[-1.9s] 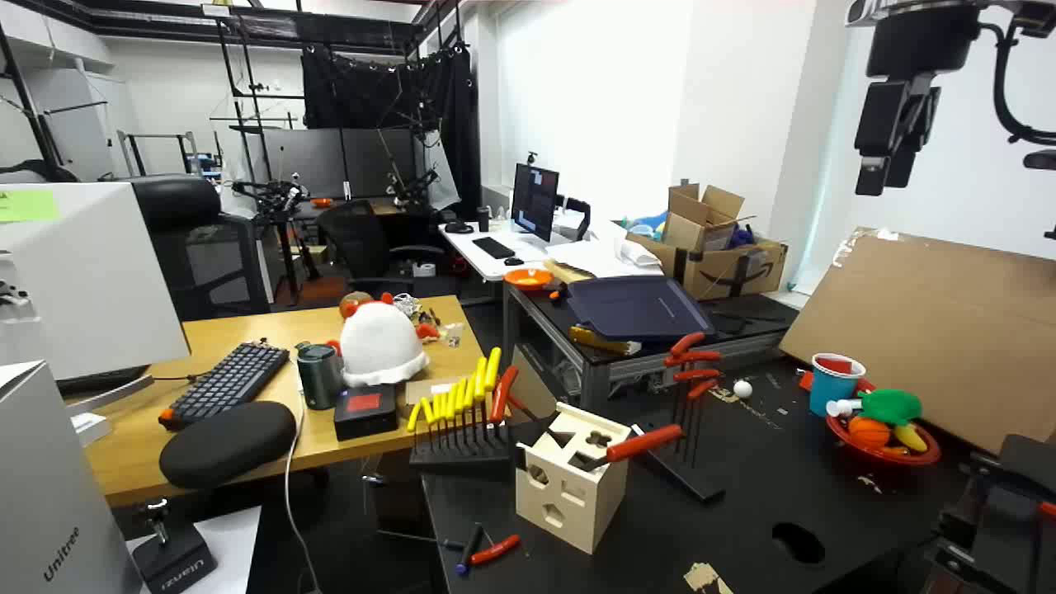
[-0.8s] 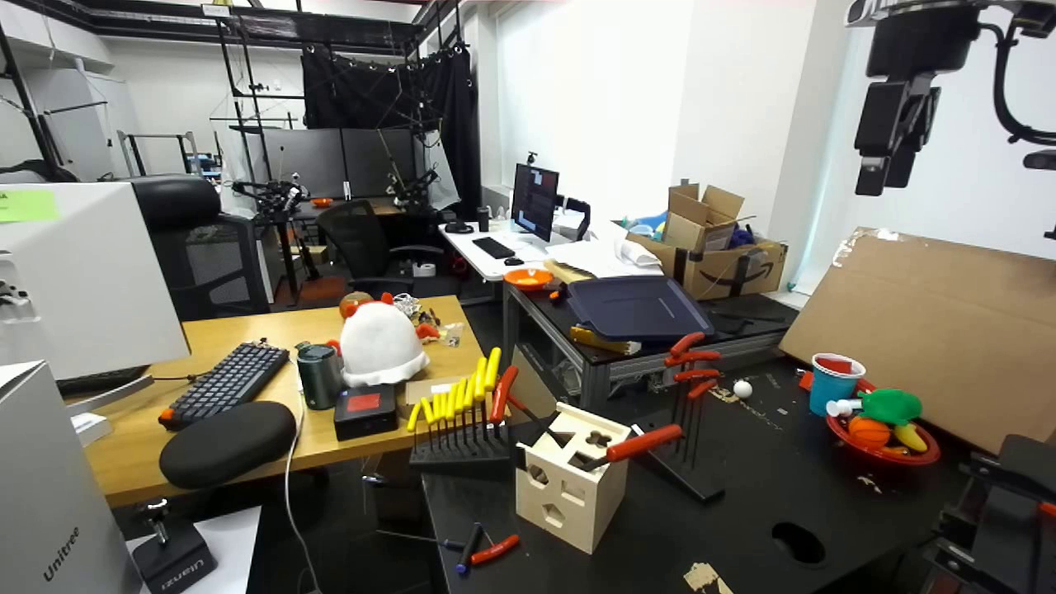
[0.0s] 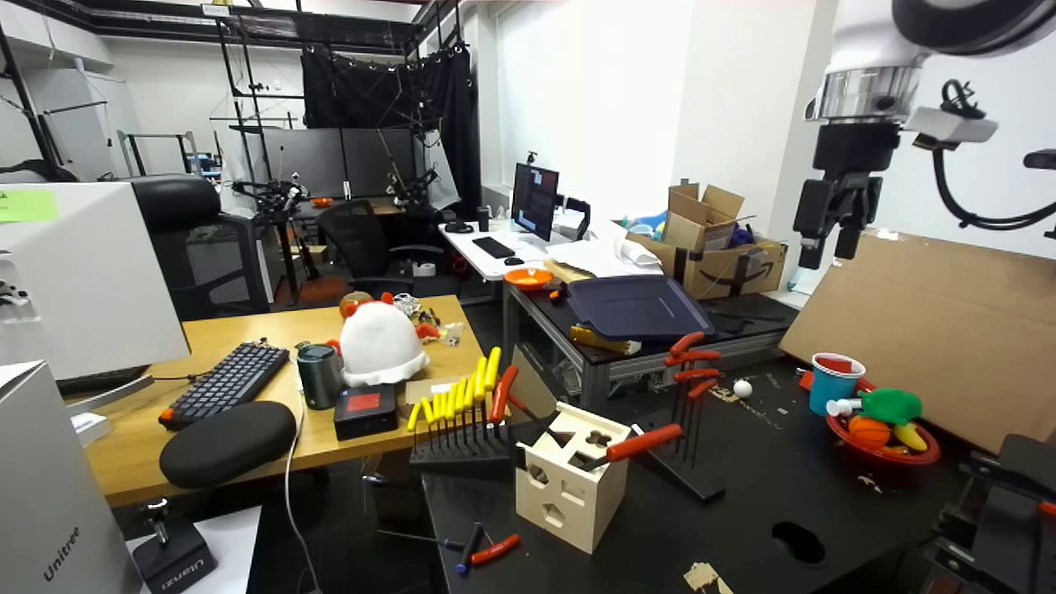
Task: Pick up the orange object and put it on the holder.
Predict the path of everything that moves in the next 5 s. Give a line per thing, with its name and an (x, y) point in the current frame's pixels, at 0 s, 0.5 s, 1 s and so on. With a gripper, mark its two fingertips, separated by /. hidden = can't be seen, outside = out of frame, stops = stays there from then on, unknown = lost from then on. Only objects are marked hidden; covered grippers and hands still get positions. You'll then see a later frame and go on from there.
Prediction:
gripper: (839, 257)/(808, 267) (768, 326)/(729, 331) (711, 361)/(663, 357) (693, 381)/(639, 368) (679, 406)/(620, 383) (701, 442)/(634, 415) (691, 441)/(630, 409) (707, 450)/(647, 423) (733, 412)/(672, 403) (681, 377)/(628, 371) (634, 392)/(584, 391)

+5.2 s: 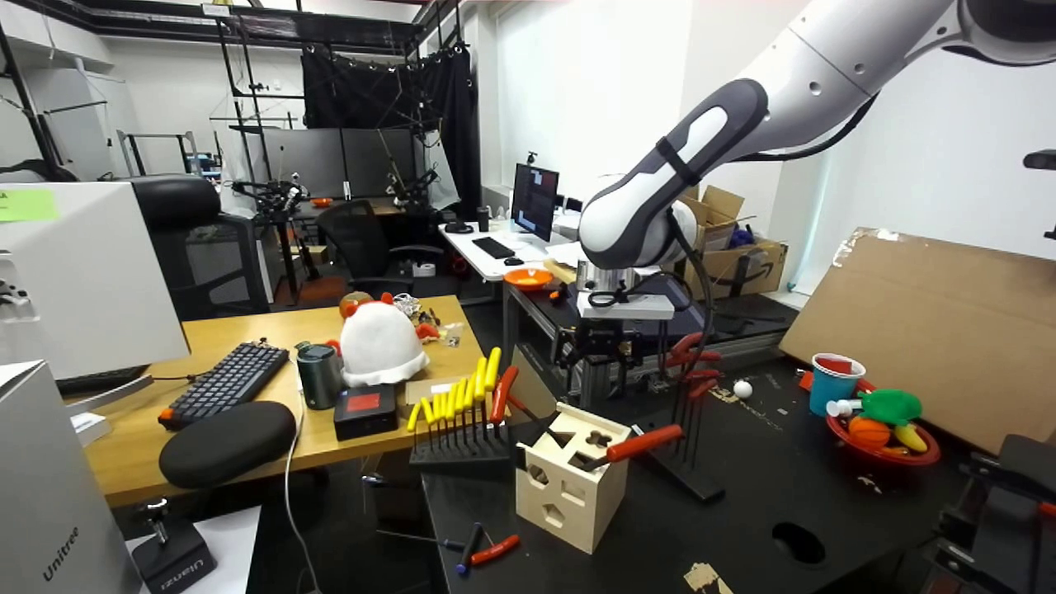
gripper: (618, 388)/(569, 389) (583, 369)/(535, 370) (568, 386)/(520, 388) (559, 371)/(512, 374) (550, 376)/(501, 381) (540, 388)/(492, 394) (533, 390)/(486, 397) (516, 394)/(494, 398) (515, 393)/(496, 397) (512, 385)/(493, 389) (507, 329)/(489, 329)

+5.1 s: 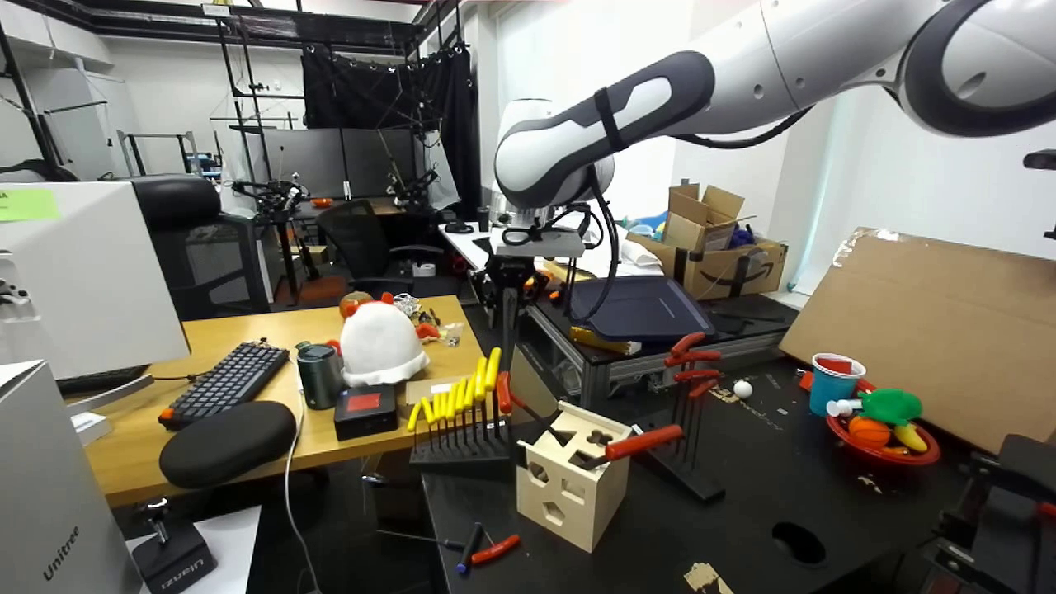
gripper: (510, 326)/(491, 327) (555, 346)/(528, 349) (587, 347)/(539, 354) (582, 364)/(536, 371) (561, 370)/(517, 378) (552, 369)/(509, 383) (539, 371)/(496, 387) (533, 380)/(490, 397) (538, 391)/(496, 410) (527, 404)/(509, 412) (523, 407)/(518, 409)

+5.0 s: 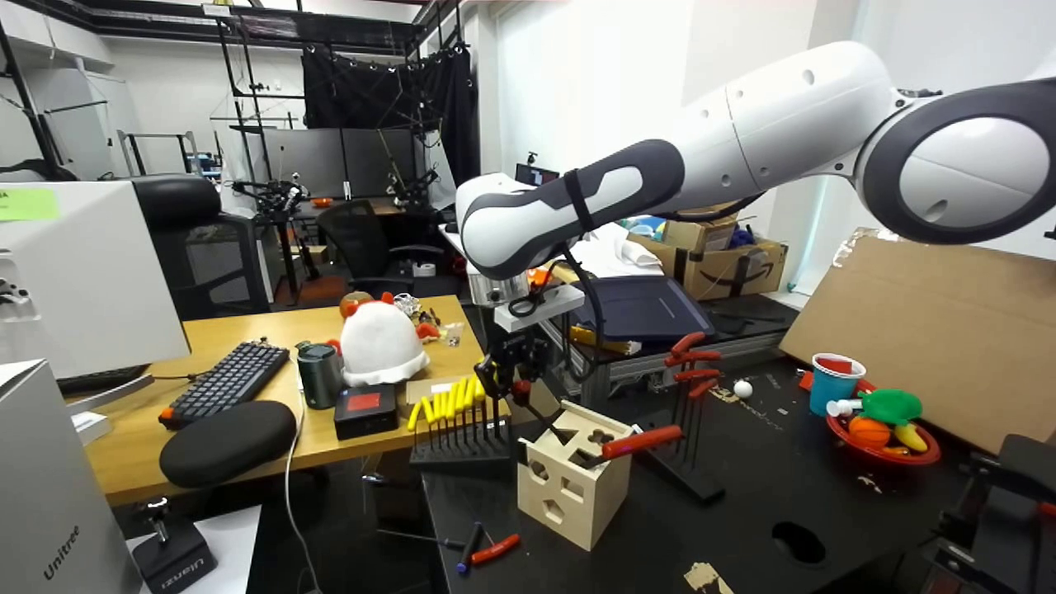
gripper: (523, 407)/(518, 409) (525, 404)/(521, 407) (530, 385)/(525, 387) (535, 386)/(531, 387) (553, 398)/(548, 399) (616, 402)/(590, 412) (643, 358)/(607, 376) (623, 342)/(598, 362) (604, 347)/(586, 370) (587, 341)/(569, 363) (569, 352)/(549, 375)

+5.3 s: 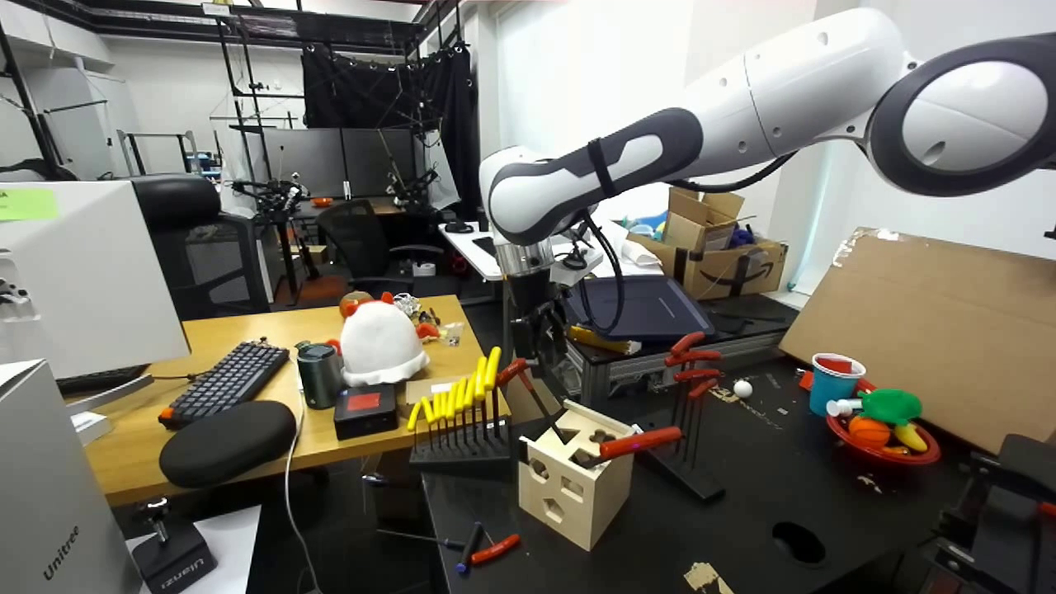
gripper: (560, 354)/(539, 377) (549, 357)/(528, 381) (548, 364)/(527, 388) (584, 364)/(560, 389) (593, 355)/(562, 378) (600, 368)/(565, 387) (611, 374)/(569, 392) (651, 373)/(595, 387) (704, 391)/(636, 387) (688, 396)/(626, 379) (663, 390)/(604, 373)

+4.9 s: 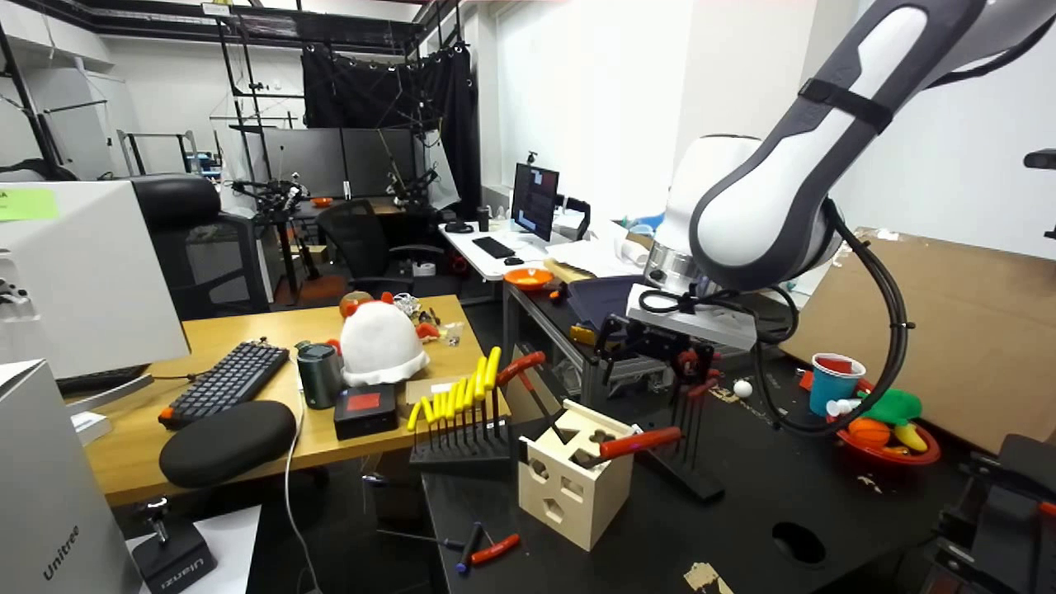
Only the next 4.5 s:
gripper: (666, 400)/(607, 382) (674, 387)/(613, 374) (677, 395)/(613, 382) (690, 409)/(623, 392) (700, 441)/(628, 417) (700, 444)/(631, 416) (692, 453)/(627, 422) (688, 471)/(623, 438) (678, 470)/(617, 435) (659, 461)/(601, 427)

